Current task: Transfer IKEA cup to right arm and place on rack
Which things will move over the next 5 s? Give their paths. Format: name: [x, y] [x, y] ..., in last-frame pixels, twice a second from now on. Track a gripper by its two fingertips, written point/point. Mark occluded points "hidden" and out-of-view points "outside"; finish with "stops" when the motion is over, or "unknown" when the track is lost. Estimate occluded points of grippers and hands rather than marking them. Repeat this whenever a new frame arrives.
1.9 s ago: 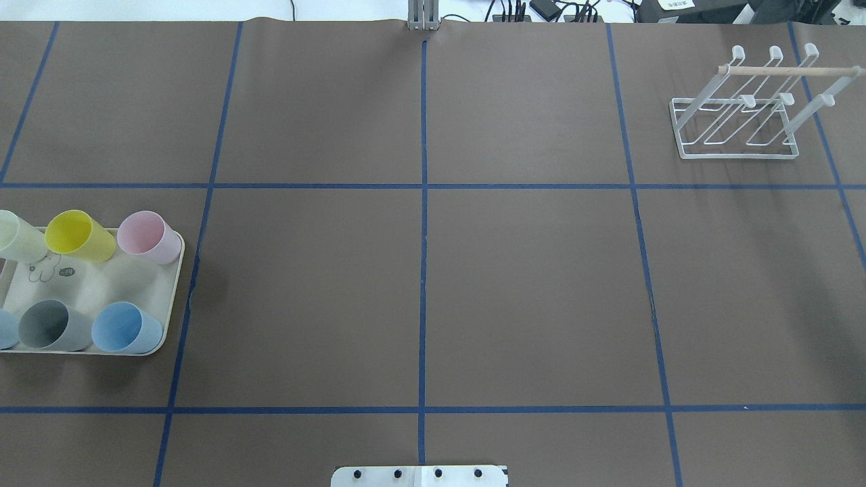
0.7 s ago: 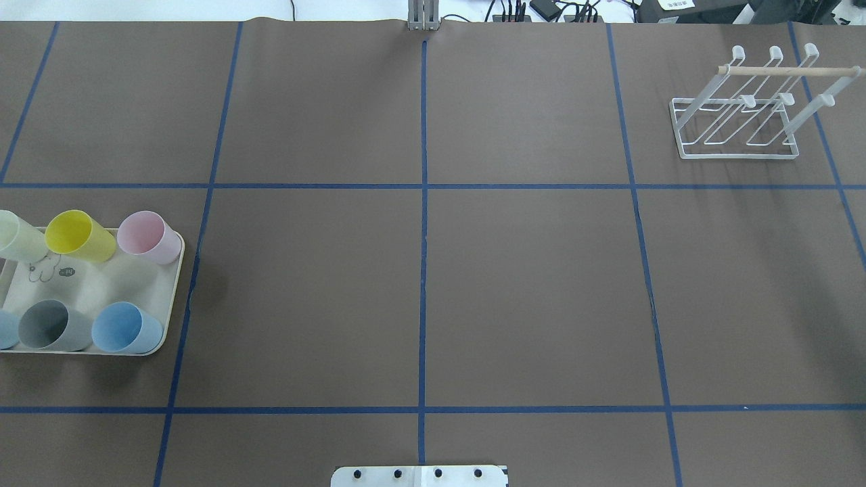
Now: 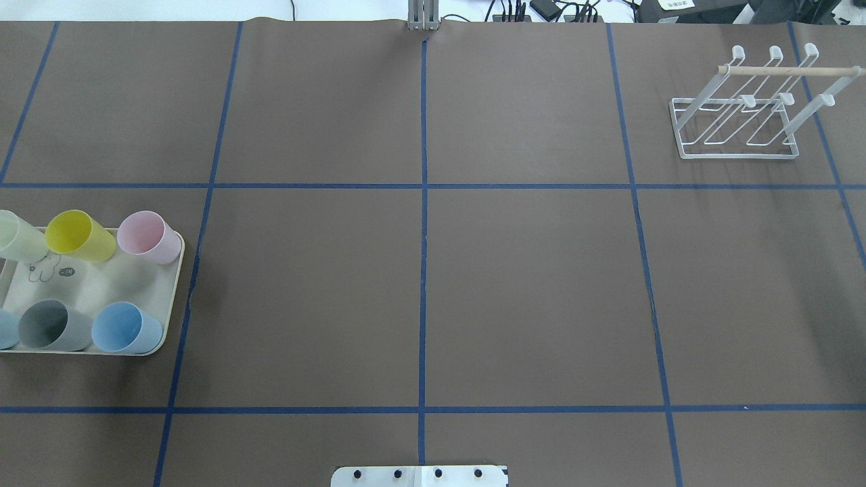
pale blue cup: [4, 329] [4, 329] [4, 329] [4, 329] [5, 330] [5, 295] [4, 242] [61, 149] [173, 110] [286, 92] [324, 69]
robot's left gripper: outside outside outside outside outside outside outside [28, 150]/[29, 150] [152, 132]/[153, 131] [283, 117]/[284, 116] [322, 93]/[322, 90]
robot's right gripper: outside outside outside outside outside outside [848, 174]/outside [751, 121]/[796, 132] [602, 116]/[648, 137] [481, 132]/[518, 168] [445, 105]/[462, 164]

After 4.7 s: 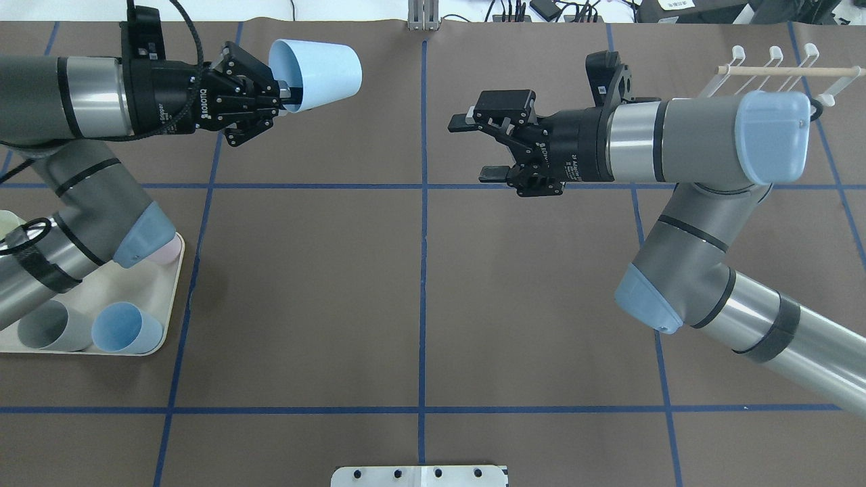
pale blue cup: [315, 74] [335, 69] [370, 90] [399, 107] [415, 116] [426, 112] [422, 114] [458, 101] [563, 84] [685, 85] [754, 87]
robot's left gripper: [310, 101]/[310, 99] [341, 97]/[340, 95] [374, 120]/[373, 118] [403, 139]/[402, 137] [418, 145]/[417, 143] [427, 142]/[426, 140] [428, 145]/[426, 136] [415, 156]/[408, 108] [391, 157]/[386, 116] [383, 163]/[379, 123] [382, 166]/[379, 126]
robot's right gripper: [454, 127]/[483, 173] [438, 85]/[445, 153] [438, 64]/[438, 137] [439, 59]/[440, 130] [437, 58]/[439, 129] [435, 62]/[437, 131] [431, 70]/[432, 122] [454, 63]/[454, 113] [572, 42]/[574, 84] [693, 50]/[714, 73] [775, 61]/[808, 72]

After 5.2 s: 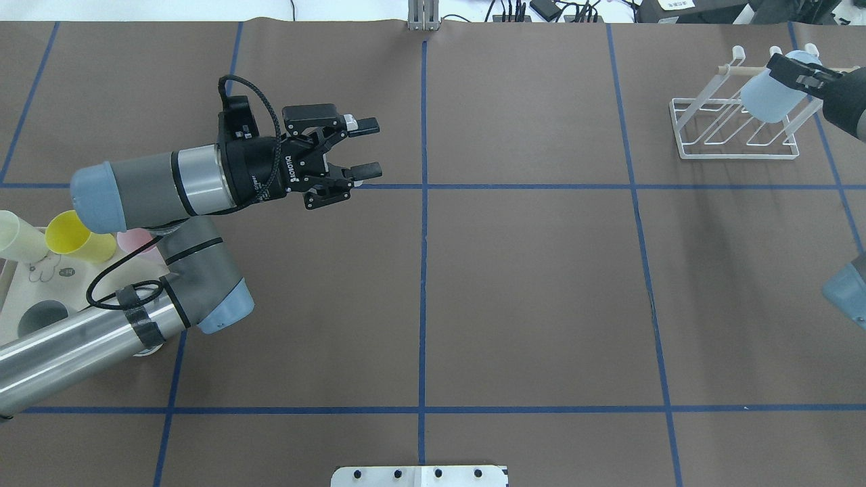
pale blue cup: [777, 88] [770, 87] [766, 92] [758, 101] [738, 114] stops
robot's left gripper: [381, 166]/[378, 126] [381, 165]/[378, 125] [381, 165]/[378, 125] [380, 165]/[377, 125] [380, 163]/[377, 123] [319, 143]/[314, 107] [158, 110]/[162, 94] outside outside outside outside
robot's right gripper: [775, 60]/[809, 70] [763, 59]/[798, 68] [761, 67]/[795, 75] [753, 79]/[787, 87] [739, 80]/[780, 90] [707, 68]/[748, 84] [665, 97]/[698, 121] [636, 129]/[669, 151] [619, 143]/[652, 163] [613, 147]/[646, 167] [606, 156]/[640, 175]

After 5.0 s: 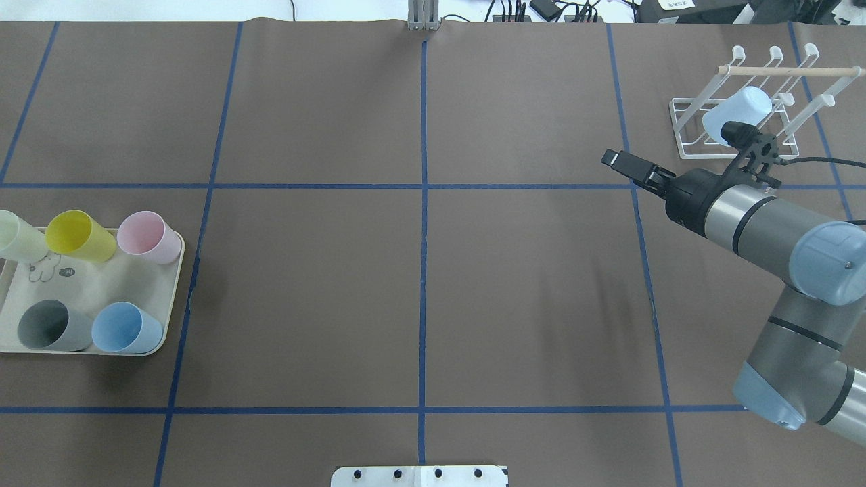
white cup: [15, 237] [15, 239] [11, 233] [1, 171] [36, 97] [163, 87] [290, 77] [345, 121] [359, 140] [371, 157] [372, 158]
robot's left gripper: outside outside/[9, 243] outside outside outside [235, 112]/[236, 111] [288, 106]/[288, 104] [340, 151]/[341, 148] [356, 173]/[356, 171] [363, 185]/[363, 183] [364, 187]/[364, 185]
robot's right gripper: [606, 156]/[640, 175] [598, 165]/[632, 183] [596, 165]/[630, 183] [588, 167]/[620, 188] [536, 179]/[562, 208] [464, 178]/[478, 224] [412, 153]/[410, 219] [390, 128]/[386, 198] [395, 119]/[390, 189] stops

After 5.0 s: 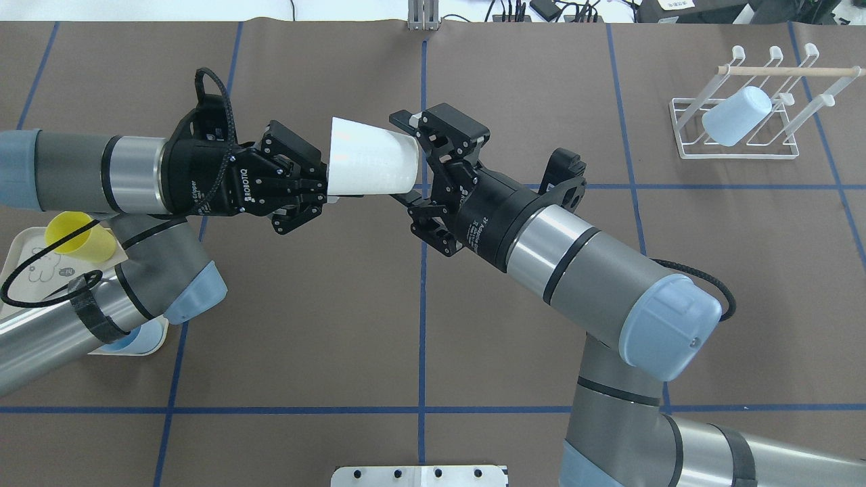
white cup: [372, 158] [374, 160] [395, 161] [539, 135] [686, 117] [831, 110] [847, 97] [826, 80] [811, 86] [808, 94] [796, 105]
robot's left gripper: [364, 187]/[364, 185] [364, 188]/[364, 183] [354, 210]/[354, 158] [347, 211]/[347, 150] [349, 198]/[352, 144] [350, 194]/[355, 141] stops
robot's right gripper: [397, 117]/[393, 185] [391, 126]/[389, 173] [413, 125]/[411, 171] [553, 102]/[554, 140] [708, 81]/[727, 104] [864, 69]/outside outside [822, 50]/[859, 54] [804, 59]/[840, 62] [801, 67]/[837, 70] [788, 78]/[826, 81]

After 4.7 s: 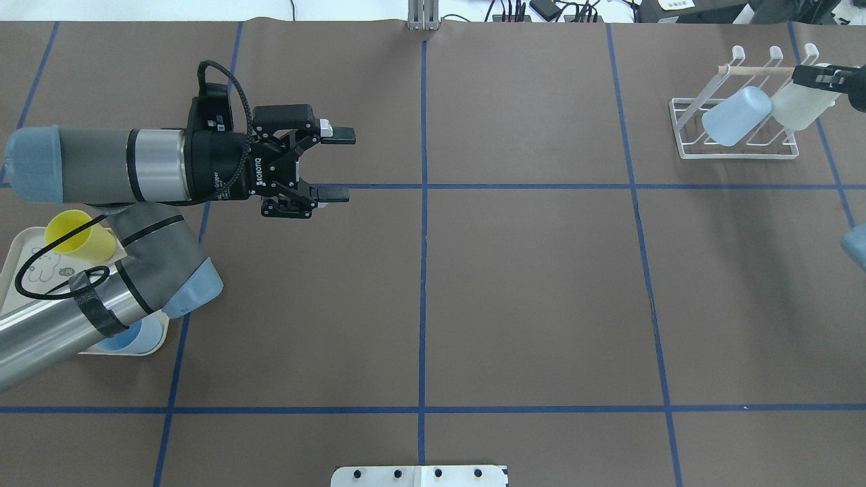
white cup: [807, 99] [788, 111] [779, 116] stops
yellow cup: [80, 237] [80, 237] [80, 237] [80, 237] [80, 237] [80, 237] [80, 237] [81, 237] [79, 240] [27, 199] [26, 142]
robot's left gripper: [350, 192]/[355, 139] [343, 184]/[348, 132] [245, 172]/[252, 139] [85, 147]/[109, 138] outside/[44, 186] [9, 226]/[50, 228] [15, 229]/[56, 231] [38, 237]/[76, 240] [62, 245]/[75, 246] [2, 198]/[3, 198] [2, 150]/[3, 150]
robot's right gripper: [798, 71]/[834, 74] [771, 81]/[823, 85] [747, 75]/[797, 80] [745, 91]/[792, 100] [744, 103]/[790, 112] [743, 106]/[789, 114] [744, 108]/[790, 117] [744, 110]/[790, 118] [743, 111]/[788, 119] [742, 111]/[787, 119] [709, 114]/[749, 131]

